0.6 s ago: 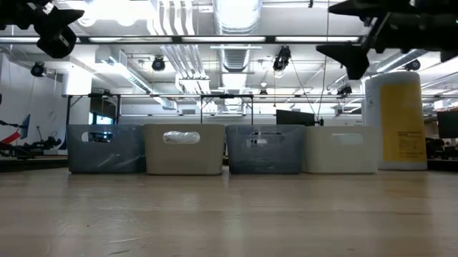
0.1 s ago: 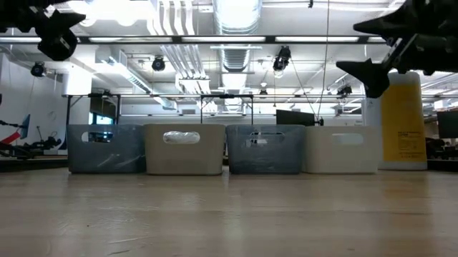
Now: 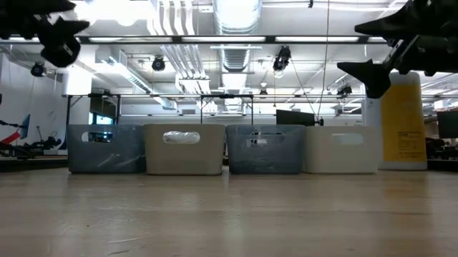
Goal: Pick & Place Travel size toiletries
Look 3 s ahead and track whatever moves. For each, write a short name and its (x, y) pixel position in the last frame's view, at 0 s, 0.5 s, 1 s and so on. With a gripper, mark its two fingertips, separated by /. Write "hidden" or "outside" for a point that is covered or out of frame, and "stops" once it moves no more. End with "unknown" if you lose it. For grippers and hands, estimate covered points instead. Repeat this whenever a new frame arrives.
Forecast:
robot's left gripper: (89, 27)/(78, 10) (102, 64)/(91, 50) (110, 72)/(102, 59) (110, 70)/(102, 57) (110, 71)/(102, 58) (111, 68)/(103, 55) (111, 66)/(103, 53)
robot's right gripper: (351, 31)/(336, 65) (349, 56)/(337, 83) (343, 86)/(341, 106) (343, 87)/(341, 106) (352, 46)/(345, 73) (357, 32)/(349, 62) (358, 33)/(349, 60)

